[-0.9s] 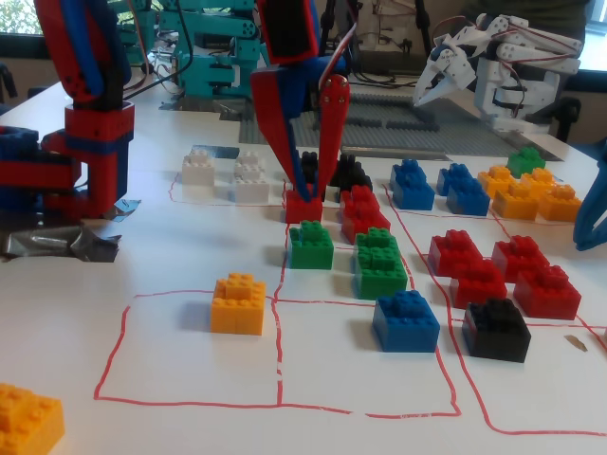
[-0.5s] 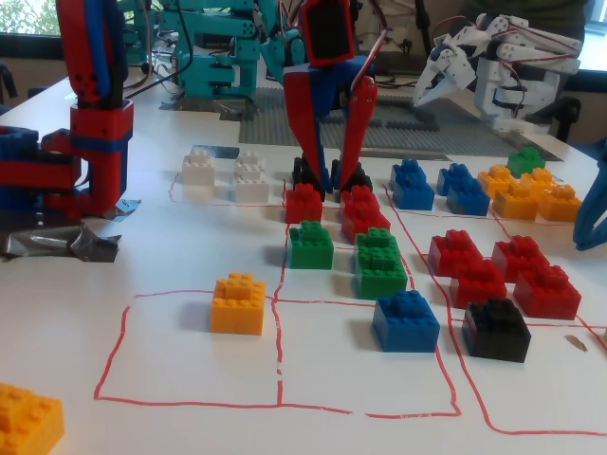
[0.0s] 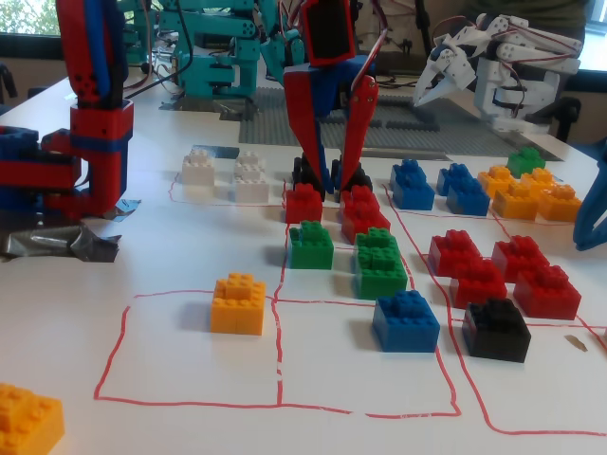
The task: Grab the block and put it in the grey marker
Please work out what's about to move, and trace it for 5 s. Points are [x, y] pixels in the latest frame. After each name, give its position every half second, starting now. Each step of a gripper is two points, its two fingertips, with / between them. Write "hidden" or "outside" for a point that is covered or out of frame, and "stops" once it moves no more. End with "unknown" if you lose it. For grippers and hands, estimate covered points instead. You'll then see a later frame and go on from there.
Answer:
orange toy block: [238, 304] [238, 304] [238, 304] [238, 304] [238, 304] [238, 304] [232, 303] [236, 261] [282, 162] [280, 72] [239, 89]
red and blue gripper: [330, 192]/[339, 191] [276, 190]/[285, 186] [214, 218]/[278, 224] [190, 248]/[278, 259] [191, 280]/[284, 291] [194, 296]/[283, 310] [198, 299]/[268, 314] [206, 259]/[267, 270] [260, 167]/[305, 163] [273, 83]/[290, 66] [235, 96]/[248, 82]

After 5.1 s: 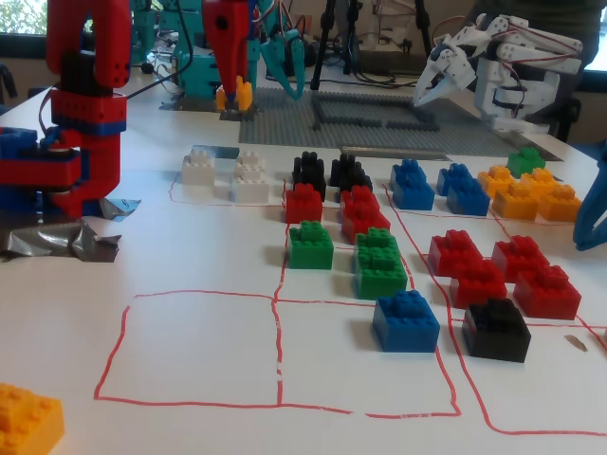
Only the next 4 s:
orange toy block: [234, 95] [223, 118] [219, 131] [214, 143] stops
red and blue gripper: [230, 101]/[243, 88] [217, 127]/[233, 114] [213, 131]/[234, 120] [209, 136]/[234, 126] [217, 106]/[240, 98] [231, 73]/[241, 68] [254, 59]/[262, 55] [282, 73]/[290, 69] [304, 97]/[314, 92]

